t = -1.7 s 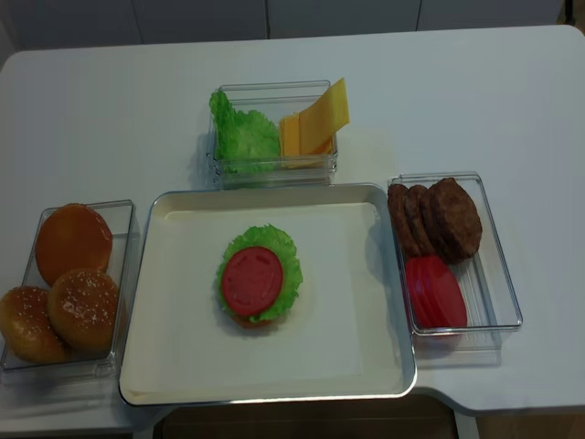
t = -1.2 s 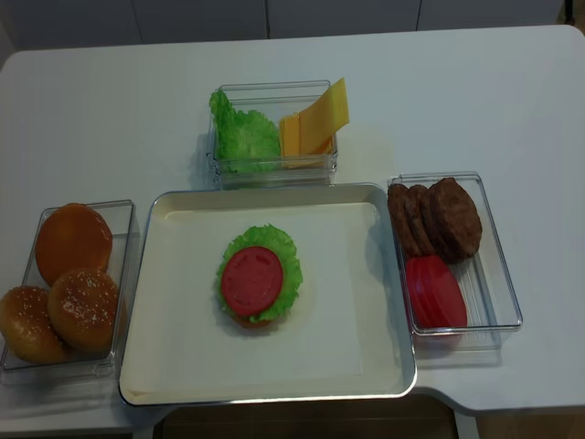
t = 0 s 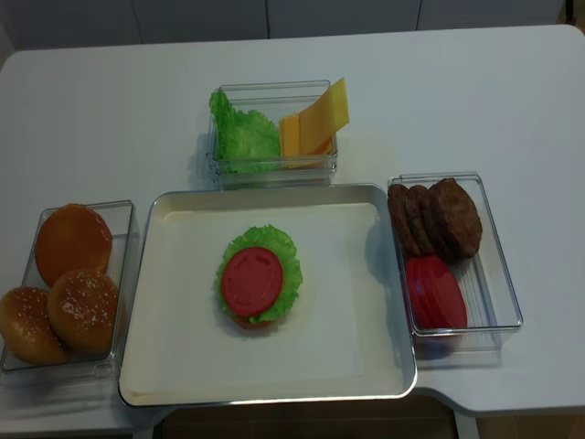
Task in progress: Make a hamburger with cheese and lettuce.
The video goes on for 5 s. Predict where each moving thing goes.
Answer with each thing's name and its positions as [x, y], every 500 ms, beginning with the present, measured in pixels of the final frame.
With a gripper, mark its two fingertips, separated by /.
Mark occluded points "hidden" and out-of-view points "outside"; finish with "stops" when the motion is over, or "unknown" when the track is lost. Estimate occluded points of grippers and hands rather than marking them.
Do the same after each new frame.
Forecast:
brown burger patty: [404, 221] [404, 221] [404, 221] [404, 221] [404, 221] [404, 221] [405, 219] [403, 196] [378, 187] [337, 200] [297, 213]
black robot gripper: outside [498, 76]/[534, 73] [418, 138]/[451, 130] [382, 195]/[413, 182] [385, 218]/[412, 204] [393, 226]/[412, 215] [396, 220]/[407, 213] [394, 193]/[405, 187] [369, 181]/[381, 175] [327, 196]/[339, 189] [286, 211]/[297, 204]

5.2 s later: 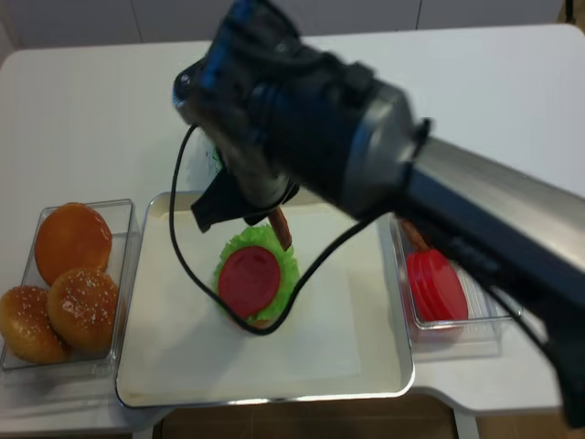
brown burger patty: [277, 219] [273, 232] [271, 239] [272, 240] [272, 241] [271, 246] [271, 248] [270, 248] [267, 249] [261, 258] [256, 269]
black robot gripper: [266, 219]/[277, 210] [262, 231]/[273, 223] [261, 238]/[272, 229] [261, 240]/[272, 231] [261, 242]/[272, 233] [261, 246]/[271, 237] [260, 248]/[271, 239] [253, 253]/[275, 236] [241, 260]/[281, 231] [234, 270]/[281, 234] [227, 279]/[276, 239]

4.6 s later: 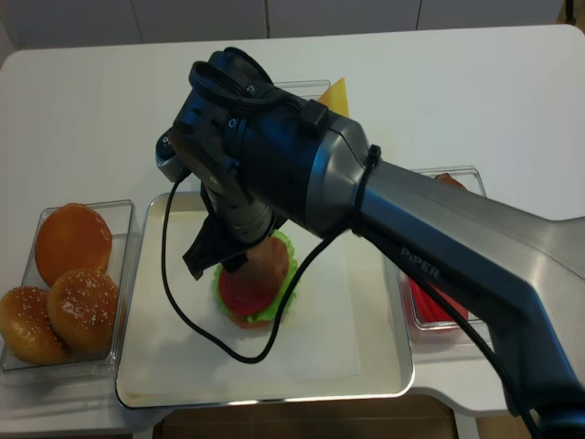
brown burger patty: [260, 260] [255, 271] stops
black robot gripper: [233, 272]/[281, 235] [226, 281]/[275, 240] [264, 235]/[302, 211] [364, 184]/[405, 170] [464, 133]/[508, 129] outside outside outside outside outside outside

